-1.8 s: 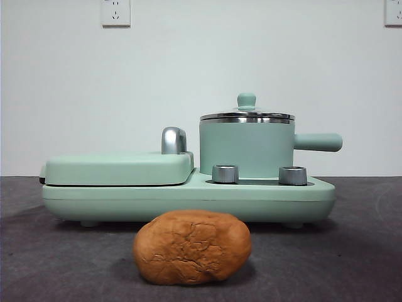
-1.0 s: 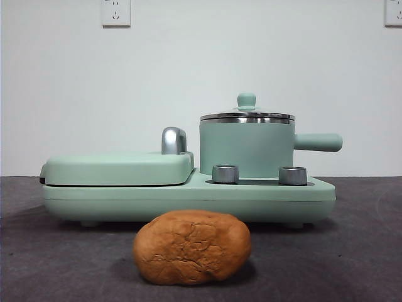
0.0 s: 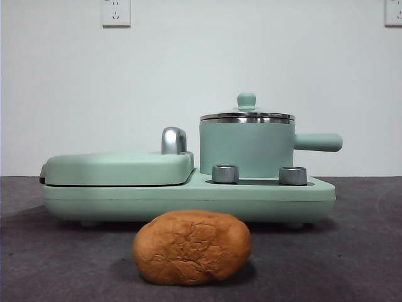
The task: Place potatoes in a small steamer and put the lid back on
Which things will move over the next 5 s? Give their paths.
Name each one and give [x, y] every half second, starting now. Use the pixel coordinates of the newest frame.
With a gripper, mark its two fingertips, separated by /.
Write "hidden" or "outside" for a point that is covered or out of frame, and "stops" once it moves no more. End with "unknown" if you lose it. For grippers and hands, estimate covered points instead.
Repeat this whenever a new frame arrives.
glass lid with green knob: [247, 111] [247, 111] [247, 111] [247, 111] [247, 111] [247, 111] [247, 111] [247, 110] [242, 88] [227, 50] [194, 13]
left gripper: outside outside [162, 29]/[179, 20] [203, 60]/[220, 54] [235, 88]/[253, 84] [238, 104]/[259, 101] [242, 106]/[260, 104] [249, 104]/[258, 102] [244, 79]/[253, 77] [227, 37]/[236, 34] outside
right gripper: outside outside outside outside [379, 3]/[399, 6] [380, 8]/[400, 11] [380, 9]/[400, 12] [382, 17]/[401, 20] [383, 19]/[401, 22] [383, 20]/[401, 24] [378, 24]/[395, 28]

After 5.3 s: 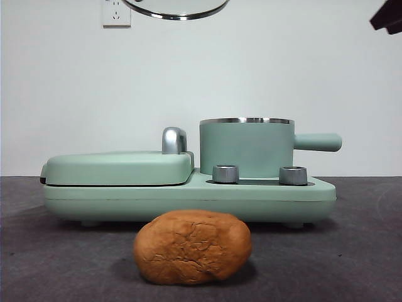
glass lid with green knob: [175, 2] [96, 15] [47, 14] [36, 12] [36, 12] [35, 12] [36, 12] [36, 13] [36, 13] [36, 13] [39, 15]
brown potato: [192, 247] [192, 247] [192, 247] [191, 248] [198, 227] [270, 80] [270, 46] [255, 92] hidden hidden hidden
right gripper: [373, 26]/[389, 33] [318, 75]/[328, 81] [241, 134]/[257, 129] [194, 219]/[214, 209] [206, 242]/[234, 222] [264, 77]/[314, 75] [261, 39]/[305, 41] [248, 90]/[281, 87] [243, 130]/[268, 126] [241, 143]/[266, 139] [258, 85]/[285, 84]

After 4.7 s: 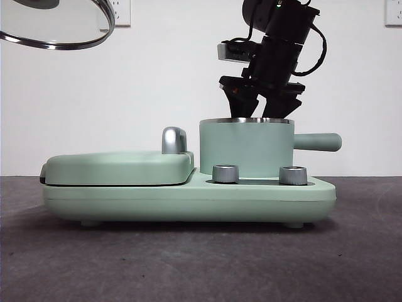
glass lid with green knob: [36, 13] [42, 16] [86, 14] [165, 29] [222, 51] [248, 83] [242, 99] [238, 102] [244, 107] [246, 109] [247, 111]
left gripper: outside outside outside [165, 11]/[178, 6] [224, 39]/[234, 34] [251, 74]/[260, 71] [245, 92]/[254, 89] [241, 95]/[250, 93] [247, 100]/[256, 98] [249, 103]/[258, 101] [244, 92]/[257, 88]
right gripper: [238, 143]/[266, 140] [276, 34]/[302, 35] [361, 16]/[390, 21] outside outside outside outside outside outside outside outside

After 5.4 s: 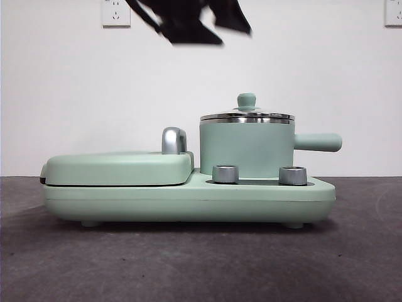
left gripper: [223, 43]/[251, 33] [118, 32]/[149, 14] [20, 56]/[46, 36] [0, 58]/[9, 40] outside outside outside outside outside outside outside

